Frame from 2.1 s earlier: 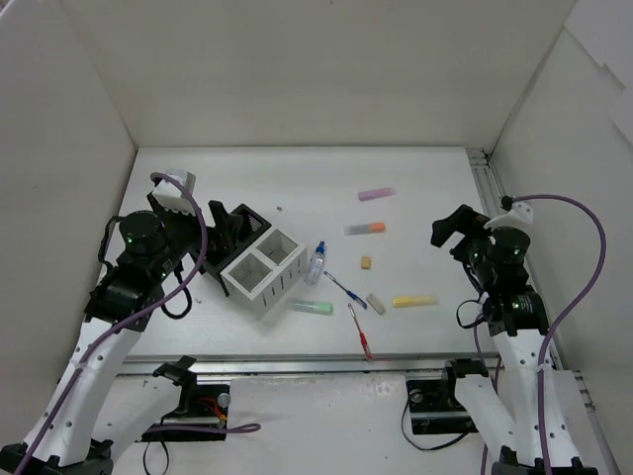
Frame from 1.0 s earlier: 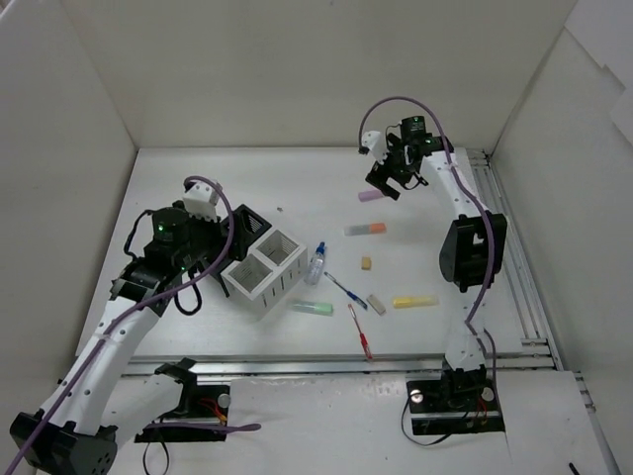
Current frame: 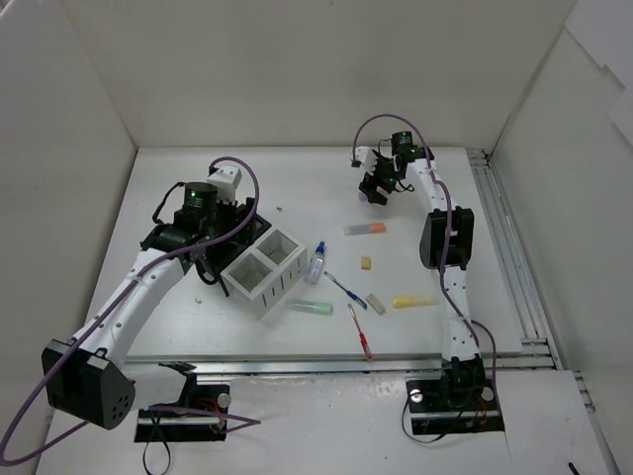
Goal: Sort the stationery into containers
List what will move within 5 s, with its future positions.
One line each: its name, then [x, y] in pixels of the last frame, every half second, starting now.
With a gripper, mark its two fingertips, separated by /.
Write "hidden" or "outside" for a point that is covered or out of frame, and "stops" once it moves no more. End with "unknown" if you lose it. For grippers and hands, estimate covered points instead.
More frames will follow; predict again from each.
purple highlighter: [377, 194] [377, 192] [376, 194] [375, 197] [359, 191] [301, 170] [248, 192] [234, 214] [235, 231] [235, 231] hidden
robot's left gripper: [218, 222]/[254, 229] [217, 220]/[253, 226] [207, 217]/[244, 222] [202, 214]/[240, 219] [202, 224]/[240, 228] [194, 240]/[232, 236] [174, 262]/[210, 247] [176, 265]/[212, 249] [181, 264]/[217, 250] [210, 250]/[245, 249] [276, 256]/[297, 287]
robot's right gripper: [369, 202]/[375, 180] [371, 196]/[373, 182] [371, 195]/[371, 189] [374, 209]/[374, 203] [357, 190]/[359, 186] [301, 161]/[306, 156] [237, 197]/[240, 193] [235, 207]/[239, 203] [237, 221]/[250, 205] [277, 189]/[306, 179] [373, 209]/[408, 220]

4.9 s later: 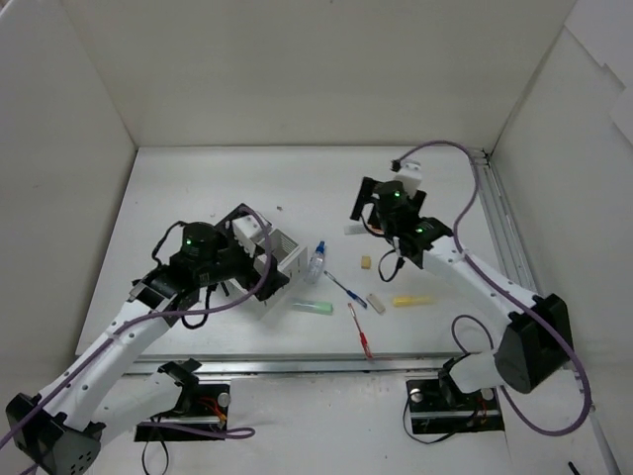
green highlighter: [312, 308] hidden [312, 308] [312, 308] [312, 313] hidden hidden [247, 218] hidden [246, 226] [246, 226]
robot's left gripper: [266, 253]/[289, 280] [310, 285]/[319, 319] [319, 297]/[327, 327] [326, 307]/[330, 321] [330, 311]/[332, 317] [329, 261]/[332, 268] [256, 187]/[263, 191] [247, 187]/[253, 190] [244, 203]/[254, 206] [213, 195]/[248, 203] [199, 236]/[234, 237]
robot's right gripper: [360, 205]/[395, 214] [401, 221]/[435, 234] [414, 234]/[449, 247] [415, 236]/[449, 250] [417, 237]/[451, 251] [419, 236]/[453, 250] [419, 236]/[453, 250] [421, 236]/[455, 250] [411, 235]/[446, 247] [382, 214]/[411, 232] [368, 214]/[392, 234]

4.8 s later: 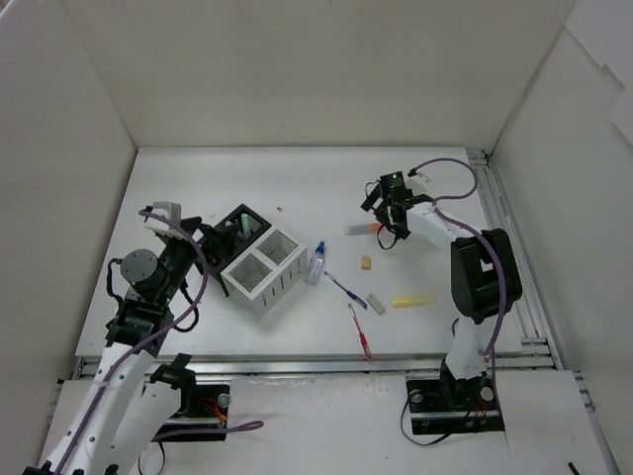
orange-capped highlighter: [365, 229] [362, 229] [358, 228] [360, 230] [367, 233] [335, 197] [254, 185] [238, 210] [243, 224] stops
robot's left gripper: [202, 218]/[237, 223] [191, 249]/[227, 246] [175, 253]/[212, 247] [167, 259]/[204, 250] [166, 260]/[203, 252] [169, 262]/[205, 253] [172, 265]/[207, 254] [169, 266]/[203, 254] [170, 266]/[204, 254] [194, 254]/[228, 251] [209, 250]/[242, 255]
robot's right gripper: [370, 209]/[396, 229] [369, 214]/[384, 228] [364, 220]/[381, 234] [357, 221]/[372, 233] [373, 223]/[379, 227] [339, 181]/[346, 182] [240, 170]/[248, 165] [228, 200]/[234, 195] [227, 223]/[242, 210] [261, 198]/[290, 177] [375, 277]/[393, 248]

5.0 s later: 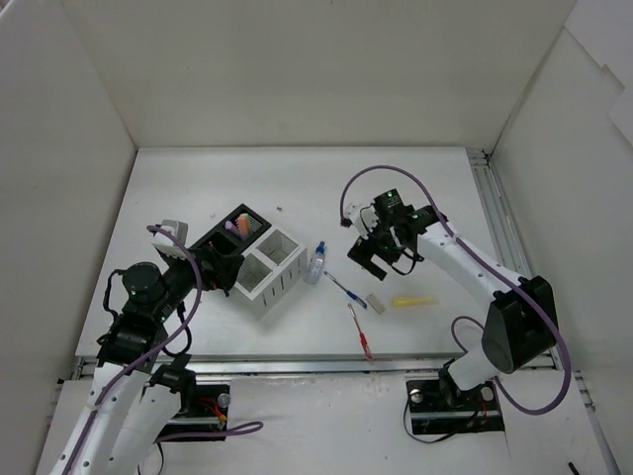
yellow highlighter: [415, 301] [415, 301] [416, 297] [412, 291] [332, 247] [256, 209] [236, 220] hidden hidden [244, 237] [244, 237]
robot's left gripper: [209, 250]/[242, 255] [205, 248]/[240, 252] [201, 247]/[237, 249] [195, 246]/[232, 247] [187, 246]/[224, 245] [168, 260]/[203, 247] [166, 262]/[201, 247] [166, 263]/[201, 248] [175, 261]/[210, 249] [262, 257]/[292, 277] [338, 288]/[336, 328]
robot's right gripper: [372, 273]/[389, 243] [391, 309]/[408, 279] [405, 311]/[418, 290] [404, 292]/[408, 286] [360, 209]/[367, 202] [245, 213]/[250, 207] [227, 216]/[232, 209] [234, 231]/[243, 221] [234, 220]/[261, 193] [357, 186]/[396, 187] [430, 227]/[472, 235]

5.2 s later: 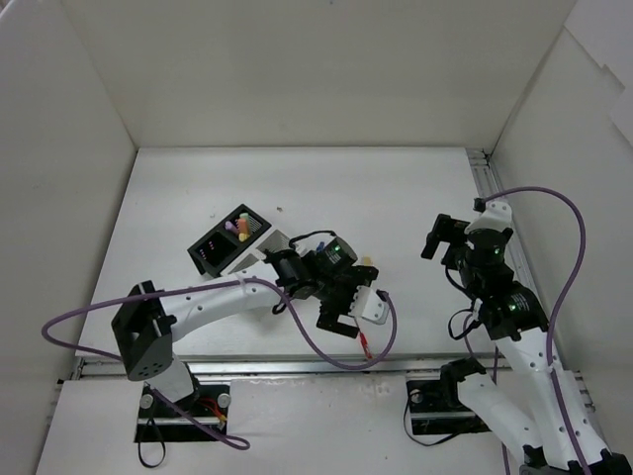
red pen: [360, 332] [360, 332] [360, 332] [358, 335] [356, 337] [329, 220] [230, 208] [202, 218] [213, 242] hidden [218, 248]
robot's left gripper: [360, 291]/[347, 328] [365, 320]/[340, 342] [374, 327]/[363, 339] [366, 337]/[360, 344] [364, 343]/[362, 345] [346, 220]/[346, 223] [224, 202]/[227, 202] [197, 211]/[199, 210] [186, 225]/[213, 220] [188, 226]/[224, 225] [205, 233]/[239, 239]
robot's right gripper: [429, 235]/[470, 243] [433, 241]/[473, 252] [437, 243]/[478, 255] [437, 243]/[478, 255] [441, 242]/[482, 255] [445, 241]/[486, 255] [431, 240]/[470, 253] [422, 238]/[460, 248] [406, 246]/[444, 249] [348, 289]/[377, 272] [349, 298]/[359, 289]

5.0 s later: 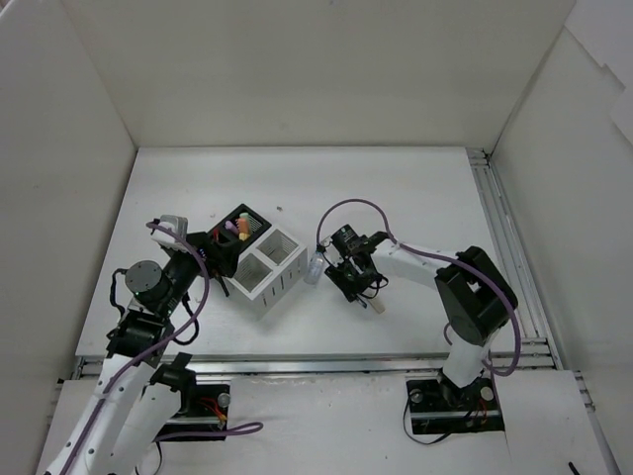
blue pen: [345, 290] [343, 288] [336, 289] hidden hidden hidden [222, 231] [210, 226] [212, 229] [213, 238] [214, 249]
robot's left gripper: [204, 233]/[239, 239] [235, 220]/[265, 244] [311, 257]/[314, 296] [326, 267]/[326, 296] [327, 281]/[328, 284] [299, 260]/[300, 262] [207, 224]/[209, 225] [209, 217]/[212, 216] [210, 219]/[217, 219] [189, 227]/[224, 226] [176, 239]/[210, 232]
robot's right gripper: [350, 298]/[358, 291] [348, 296]/[350, 294] [338, 293]/[340, 290] [329, 285]/[330, 282] [326, 276]/[328, 275] [341, 258]/[362, 243] [364, 242]/[396, 235] [366, 241]/[399, 234] [365, 246]/[398, 239] [350, 251]/[384, 246] [322, 242]/[354, 250]

